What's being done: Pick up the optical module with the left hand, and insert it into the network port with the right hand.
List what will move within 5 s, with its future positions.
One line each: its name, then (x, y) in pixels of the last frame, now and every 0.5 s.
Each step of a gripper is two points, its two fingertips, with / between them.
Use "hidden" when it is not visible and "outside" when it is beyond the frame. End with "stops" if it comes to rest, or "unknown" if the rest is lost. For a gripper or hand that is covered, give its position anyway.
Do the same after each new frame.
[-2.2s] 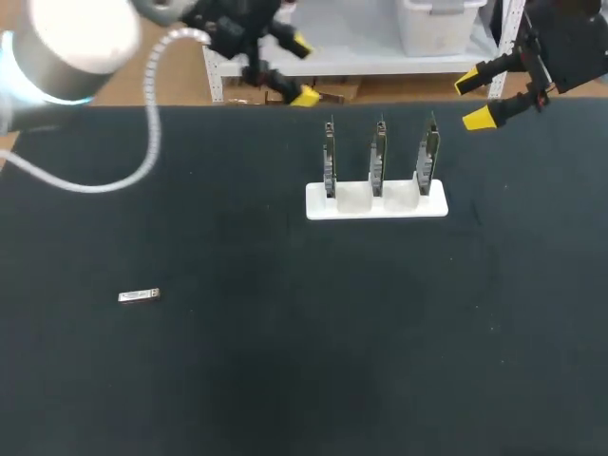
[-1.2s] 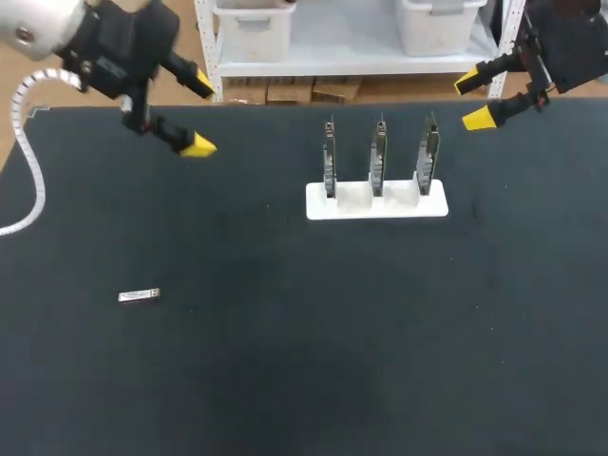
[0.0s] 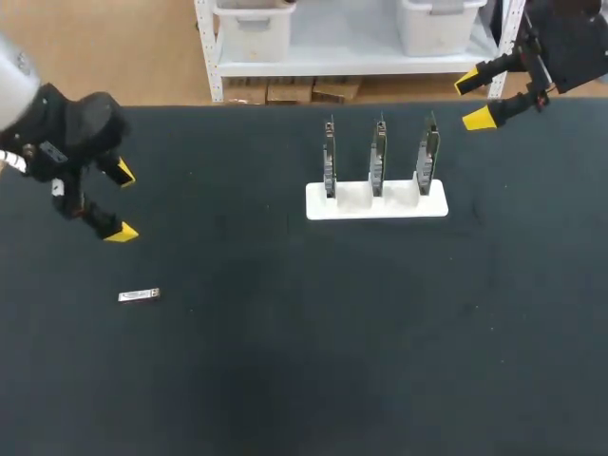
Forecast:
robot's left gripper: (128, 183)/(130, 233) (103, 220)/(106, 266) (111, 256)/(112, 310) (124, 260)/(127, 311) (125, 269)/(129, 317) (127, 279)/(130, 328) (125, 278)/(129, 328) (124, 278)/(131, 326) (127, 282)/(132, 330) stops

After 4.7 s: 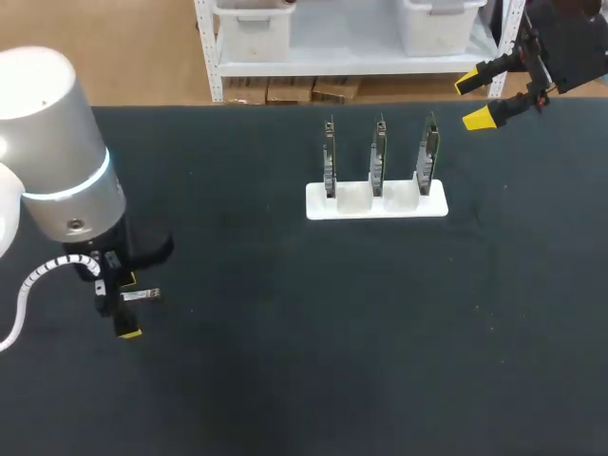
small silver optical module: (140, 296) (140, 296) (145, 295) (150, 249) (166, 177) (201, 145) (236, 113) (282, 91) (330, 71) (368, 55) (370, 54)
robot's left gripper: (129, 285)/(134, 332) (129, 292)/(132, 323) (129, 304)/(130, 310) (143, 257)/(144, 263) (132, 192)/(132, 198) (162, 175)/(162, 181) (242, 121)/(241, 127) (252, 104)/(251, 111) (337, 58)/(337, 65) (363, 66)/(363, 73) (361, 58)/(361, 65)

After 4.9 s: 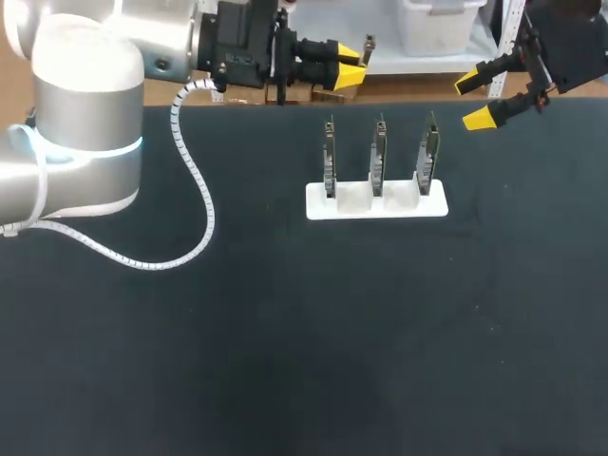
small silver optical module: (366, 53) (388, 56) (410, 58) (426, 63) (433, 72) (440, 81) (445, 87) (445, 90) (445, 92) stops
robot's left gripper: (361, 65)/(362, 72) (396, 31)/(398, 38) (409, 59)/(411, 65) (419, 79)/(421, 83) (433, 87)/(435, 91) (434, 91)/(436, 95) (441, 101)/(443, 105) (440, 101)/(441, 105) (440, 105)/(442, 109) stops

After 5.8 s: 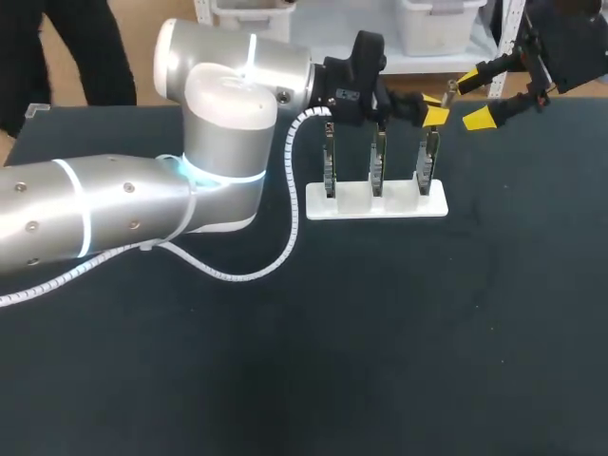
robot's right gripper: (465, 122)/(458, 90) (465, 122)/(458, 90) (465, 122)/(458, 90) (466, 120)/(460, 87) (485, 108)/(478, 73) (468, 110)/(457, 75) (460, 102)/(447, 68) (456, 102)/(443, 67) (455, 103)/(443, 68) (450, 90)/(447, 80) (449, 88)/(447, 82)

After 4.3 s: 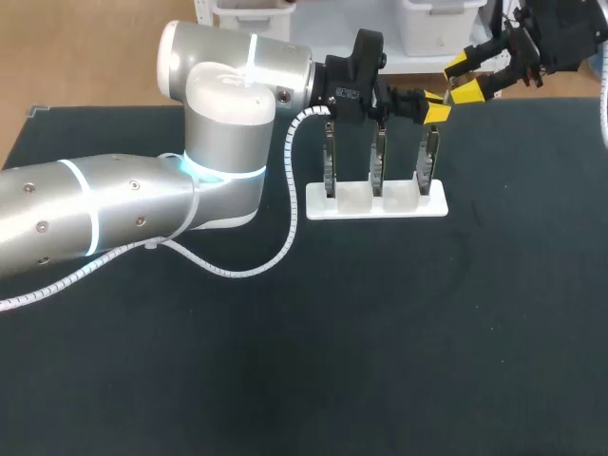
robot's left gripper: (445, 108)/(446, 112) (445, 108)/(447, 113) (442, 101)/(448, 118) (446, 85)/(451, 120) (434, 83)/(439, 118) (418, 88)/(423, 127) (415, 94)/(420, 132) (415, 100)/(421, 137) (420, 102)/(426, 139) stops

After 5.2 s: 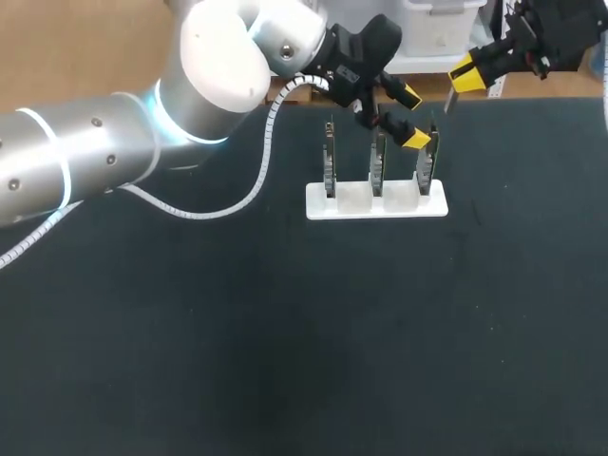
small silver optical module: (452, 96) (451, 94) (449, 91) (448, 95) (446, 99) (447, 103) (440, 108) (438, 111) stops
robot's right gripper: (454, 84)/(452, 79) (454, 82)/(452, 77) (449, 79)/(447, 73) (442, 82)/(441, 76) (443, 88)/(442, 82) (446, 92)/(444, 86) (438, 97)/(437, 91) (436, 101)/(434, 95) stops

